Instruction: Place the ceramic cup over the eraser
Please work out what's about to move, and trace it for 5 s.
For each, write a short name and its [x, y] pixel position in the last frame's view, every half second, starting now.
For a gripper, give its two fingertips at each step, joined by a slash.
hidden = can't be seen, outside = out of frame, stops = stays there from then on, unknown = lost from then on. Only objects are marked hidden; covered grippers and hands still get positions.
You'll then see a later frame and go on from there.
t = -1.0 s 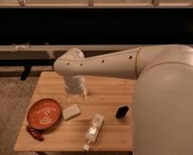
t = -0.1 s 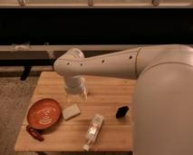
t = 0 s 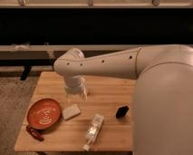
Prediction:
white ceramic cup: [82, 87] [82, 87] [82, 87] [82, 87] [82, 87] [82, 87] [82, 87] [82, 87] [81, 87] [83, 87] [89, 91]
robot's right gripper: [68, 102]/[87, 100] [68, 102]/[87, 100] [68, 95]/[86, 93] [70, 82]/[87, 79] [72, 81]/[87, 78] [73, 83]/[88, 80] [73, 84]/[88, 82] [73, 86]/[87, 84] [79, 85]/[82, 85] [81, 82]/[82, 82] [86, 86]/[87, 86]

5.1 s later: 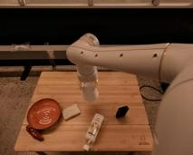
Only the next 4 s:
white ceramic cup: [90, 92] [105, 98] [114, 100] [121, 102] [123, 105] [125, 108] [124, 109] [122, 108] [120, 107]
robot's right gripper: [89, 88]/[91, 88] [105, 93]/[107, 93] [118, 95]/[119, 95] [122, 97]/[123, 97] [124, 99]/[125, 99] [121, 102]/[130, 104] [115, 101]/[136, 108] [113, 100]/[134, 106] [111, 92]/[133, 96]

